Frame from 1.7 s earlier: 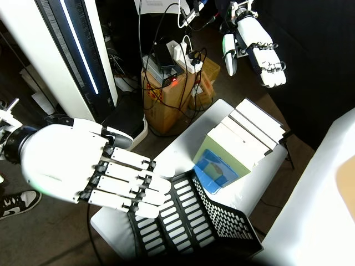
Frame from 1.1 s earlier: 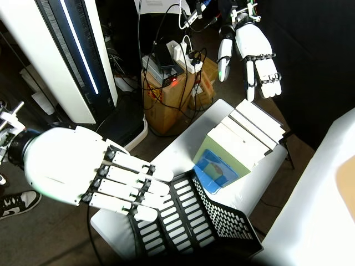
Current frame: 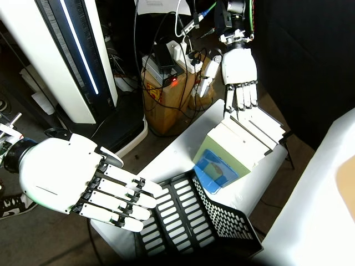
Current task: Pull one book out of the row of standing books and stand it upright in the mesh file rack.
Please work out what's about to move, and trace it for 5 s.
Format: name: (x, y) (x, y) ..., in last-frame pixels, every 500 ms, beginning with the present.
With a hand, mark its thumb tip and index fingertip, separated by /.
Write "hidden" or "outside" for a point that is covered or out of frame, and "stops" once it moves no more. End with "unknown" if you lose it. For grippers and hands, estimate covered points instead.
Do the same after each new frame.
checkerboard-cover book: (235, 146) (233, 145) (233, 145) (233, 145) (233, 145) (231, 143) (227, 140) (224, 138) (222, 136) (220, 134) (218, 133)
left robot hand: (122, 165)/(161, 192) (120, 166)/(159, 192) (120, 166)/(158, 192) (120, 166)/(158, 192) (120, 164)/(157, 192) (120, 165)/(156, 192) (119, 166)/(156, 193) (119, 166)/(156, 194) stops
right robot hand: (201, 96)/(227, 119) (194, 91)/(216, 113) (192, 93)/(216, 117) (195, 98)/(223, 125) (199, 100)/(227, 123) (198, 98)/(226, 120) (190, 92)/(217, 114) (183, 87)/(207, 108) (176, 81)/(196, 103) (171, 76)/(189, 99) (168, 73)/(186, 96)

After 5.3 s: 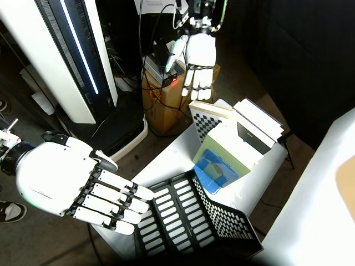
left robot hand: (116, 169)/(153, 196) (144, 143)/(175, 154) (180, 121)/(202, 116) (193, 113)/(213, 101) (198, 110)/(224, 101) (194, 102)/(227, 88) (189, 104)/(223, 92) (188, 109)/(221, 100) (189, 115)/(217, 106) (190, 115)/(213, 106) (188, 111)/(211, 105)
right robot hand: (167, 71)/(184, 95) (197, 64)/(227, 84) (226, 62)/(259, 72) (238, 61)/(269, 68) (241, 60)/(272, 65) (242, 57)/(272, 61) (244, 54)/(273, 58) (244, 54)/(274, 58) (242, 55)/(271, 59) (242, 55)/(271, 59) (241, 62)/(270, 69)

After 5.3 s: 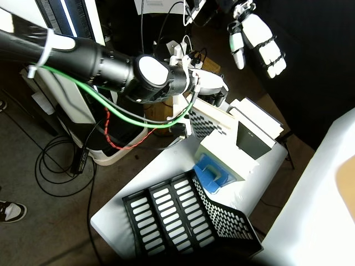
checkerboard-cover book: (212, 125) (213, 120) (214, 116) (211, 114) (204, 119) (185, 140) (170, 166) (173, 189) (189, 206) (209, 218) (214, 228)
left robot hand: (187, 109)/(211, 103) (185, 103)/(210, 99) (183, 101)/(209, 98) (180, 102)/(206, 95) (173, 106)/(201, 97) (155, 121)/(187, 112) (147, 143)/(180, 139) (160, 168)/(190, 170) (180, 188)/(211, 188) (203, 198)/(232, 196) (208, 213)/(237, 213)
right robot hand: (241, 68)/(270, 77) (242, 71)/(270, 81) (241, 75)/(270, 85) (241, 76)/(269, 87) (239, 78)/(268, 90) (238, 80)/(267, 93) (237, 81)/(266, 93) (235, 80)/(265, 92) (234, 79)/(264, 91) stops

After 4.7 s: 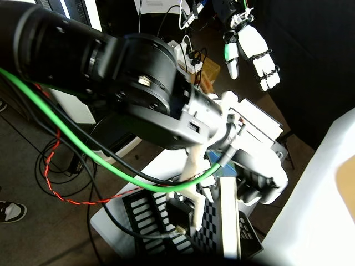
checkerboard-cover book: (217, 221) (211, 232) (212, 233) (212, 233) (212, 218) (211, 203) (211, 199) stops
left robot hand: (212, 200)/(241, 198) (205, 222)/(234, 223) (206, 223)/(234, 226) (207, 223)/(234, 227) (208, 226)/(246, 228) (209, 229)/(258, 230) (202, 221)/(270, 216) (193, 204)/(269, 188) (184, 161)/(255, 157) (197, 150)/(246, 132) (187, 142)/(230, 131)
right robot hand: (234, 78)/(264, 90) (232, 79)/(263, 91) (231, 79)/(261, 92) (231, 80)/(260, 93) (230, 81)/(260, 93) (230, 81)/(259, 94) (230, 81)/(259, 94) (228, 81)/(257, 94) (227, 78)/(257, 90) (229, 72)/(258, 82) (230, 70)/(259, 79)

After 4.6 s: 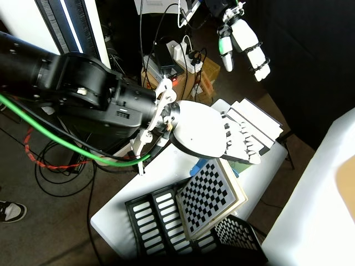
checkerboard-cover book: (211, 197) (211, 197) (211, 197) (211, 197) (211, 197) (211, 197) (211, 197) (207, 207) (202, 220) (201, 218) (201, 217)
left robot hand: (200, 148)/(244, 127) (184, 140)/(226, 132) (168, 132)/(208, 138) (153, 125)/(190, 144) (159, 124)/(193, 143) (165, 125)/(197, 142) (171, 130)/(201, 146) (179, 135)/(208, 152) (187, 141)/(216, 158) (192, 138)/(220, 156) (175, 132)/(206, 151)

